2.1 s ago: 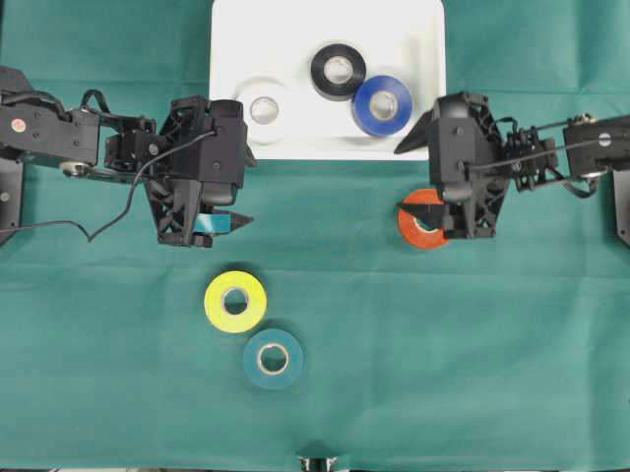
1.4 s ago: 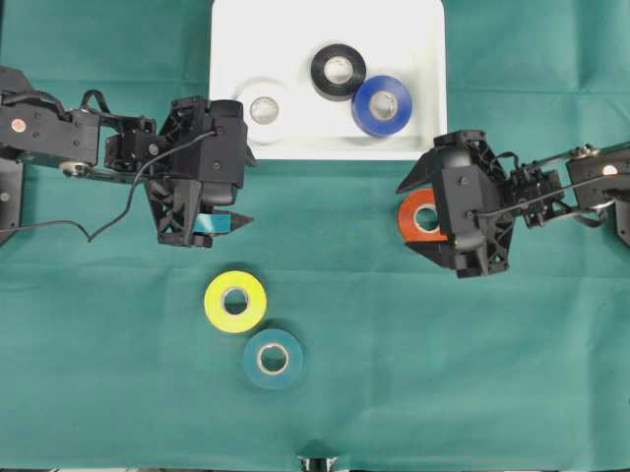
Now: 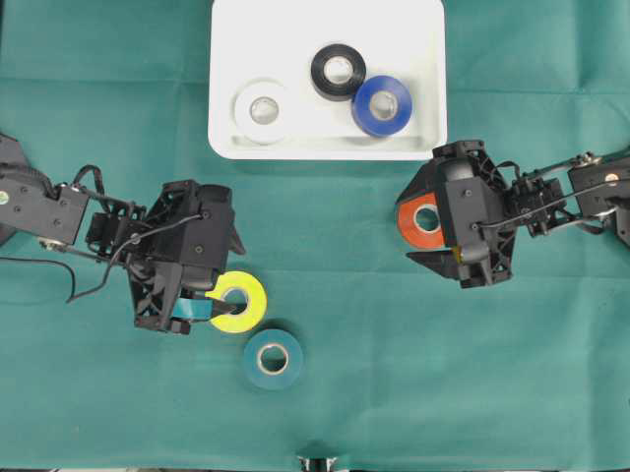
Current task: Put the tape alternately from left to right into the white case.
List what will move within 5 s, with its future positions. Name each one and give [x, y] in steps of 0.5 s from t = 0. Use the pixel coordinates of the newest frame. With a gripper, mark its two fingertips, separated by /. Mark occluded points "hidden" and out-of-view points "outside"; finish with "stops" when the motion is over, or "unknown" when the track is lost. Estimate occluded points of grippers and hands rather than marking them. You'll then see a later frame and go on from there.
teal tape roll: [273, 359] [273, 359] [273, 359] [273, 359] [273, 359] [274, 358] [280, 364] [293, 327] [305, 240] [314, 161] [319, 107]
robot's left gripper: [245, 246]/[233, 311] [256, 260]/[244, 323] [277, 301]/[265, 365] [285, 307]/[275, 368] [285, 306]/[276, 362] [282, 327]/[280, 342] [289, 333]/[286, 349] [301, 307]/[298, 323] [313, 210]/[311, 226] [314, 130]/[314, 146] [323, 73]/[324, 89]

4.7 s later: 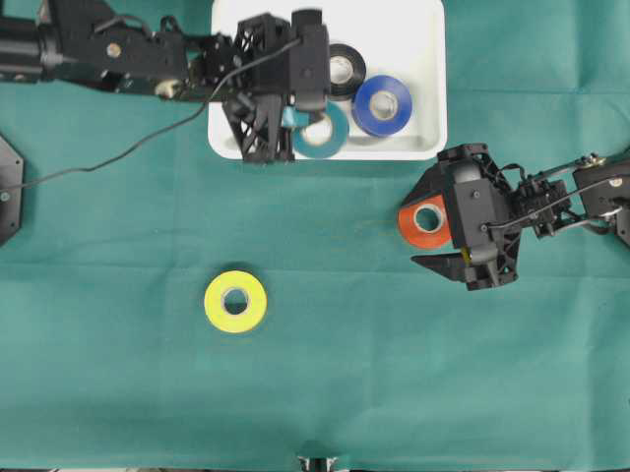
teal tape roll: [318, 130] [319, 90] [319, 90] [321, 94] stops
robot's left gripper: [321, 98]/[321, 114] [320, 57]/[321, 73] [320, 58]/[321, 74] [318, 32]/[324, 99] [319, 36]/[324, 103] [309, 81]/[308, 149] [295, 130]/[284, 199] [286, 177]/[269, 245] [280, 191]/[264, 259] stops
robot's right gripper: [418, 264]/[409, 208] [417, 265]/[408, 208] [417, 265]/[408, 208] [417, 265]/[408, 208] [417, 265]/[408, 208] [417, 265]/[408, 208] [417, 265]/[408, 208] [417, 265]/[408, 209] [417, 265]/[408, 209] [430, 264]/[421, 209] [439, 264]/[434, 210]

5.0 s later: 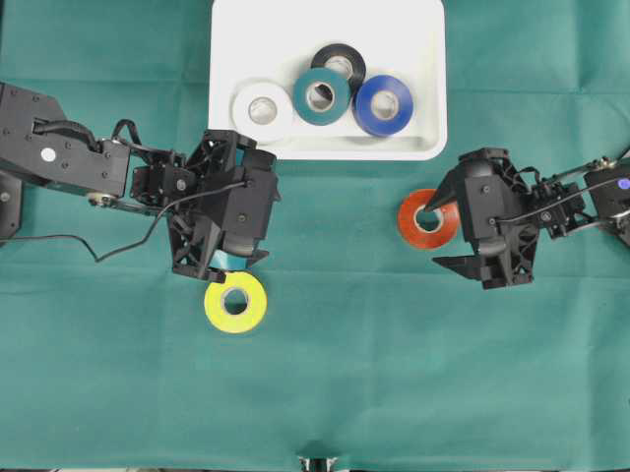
red tape roll: [426, 218] [426, 218] [426, 218] [426, 218] [427, 212] [424, 195] [422, 178] [419, 153] [411, 98] [403, 43] [397, 42]
robot's right gripper: [439, 264]/[434, 210] [440, 265]/[436, 212] [435, 269]/[431, 217] [431, 260]/[428, 227] [429, 244]/[429, 237] [429, 241]/[429, 234] [433, 238]/[433, 230] [419, 173]/[420, 166] [405, 106]/[407, 99] [392, 67]/[395, 61] [391, 56]/[394, 49]

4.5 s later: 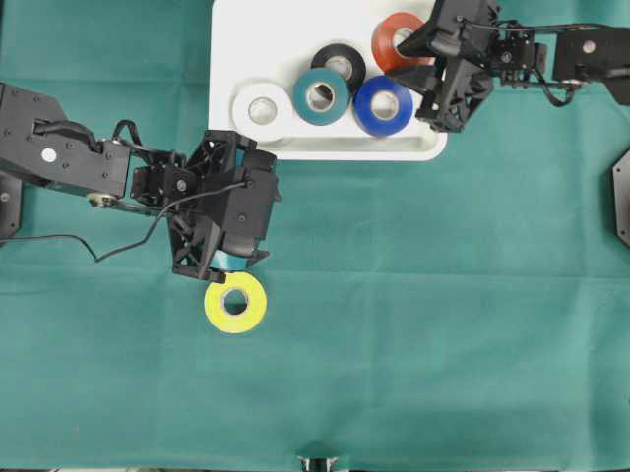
red tape roll: [403, 43] [397, 42] [391, 41] [385, 40] stops
robot's left gripper: [281, 191]/[266, 259] [281, 191]/[266, 259] [281, 191]/[266, 259] [281, 191]/[266, 259] [281, 191]/[266, 259] [282, 191]/[266, 259] [281, 191]/[266, 259] [274, 221]/[258, 290] [261, 254]/[239, 321] stops
robot's right gripper: [392, 67]/[395, 61] [391, 55]/[394, 49] [388, 61]/[396, 44] [380, 77]/[404, 28] [389, 97]/[410, 46] [406, 157]/[416, 101] [417, 182]/[423, 125] stops

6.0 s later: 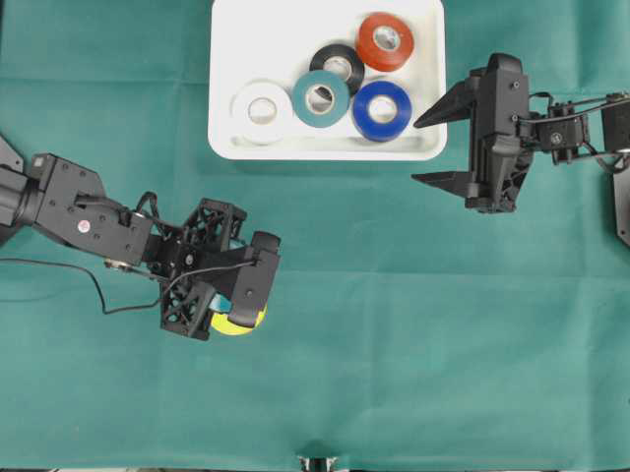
yellow tape roll: [236, 305] [251, 271] [265, 238] [268, 145] [268, 73] [266, 47] [271, 42] stops
robot's left gripper: [249, 278]/[244, 293] [256, 281]/[251, 298] [272, 207]/[270, 224] [277, 107]/[277, 124] [267, 37]/[270, 54] [262, 15]/[265, 32] outside/[270, 52] [258, 5]/[268, 71] [260, 83]/[256, 152] [260, 148]/[254, 216] [254, 173]/[251, 240]

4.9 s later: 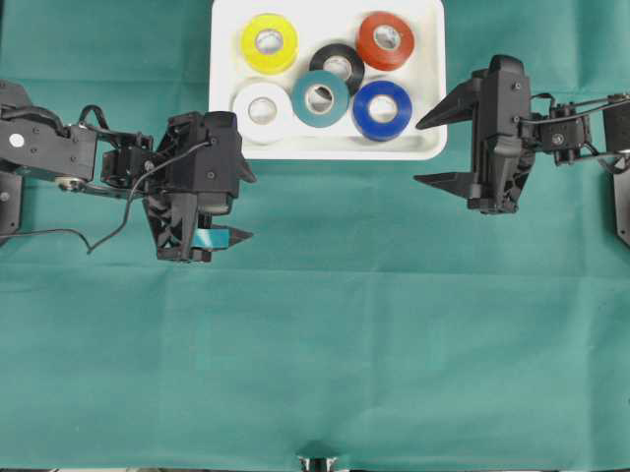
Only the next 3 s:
robot's left gripper: [254, 173]/[250, 239] [256, 172]/[253, 238] [233, 167]/[229, 235] [205, 157]/[202, 226] [186, 147]/[183, 218] [161, 136]/[159, 207] [132, 131]/[130, 203]
robot's right gripper: [420, 184]/[425, 127] [422, 184]/[427, 128] [431, 178]/[436, 120] [456, 177]/[461, 116] [487, 176]/[491, 114] [509, 174]/[515, 112] [524, 176]/[530, 115]

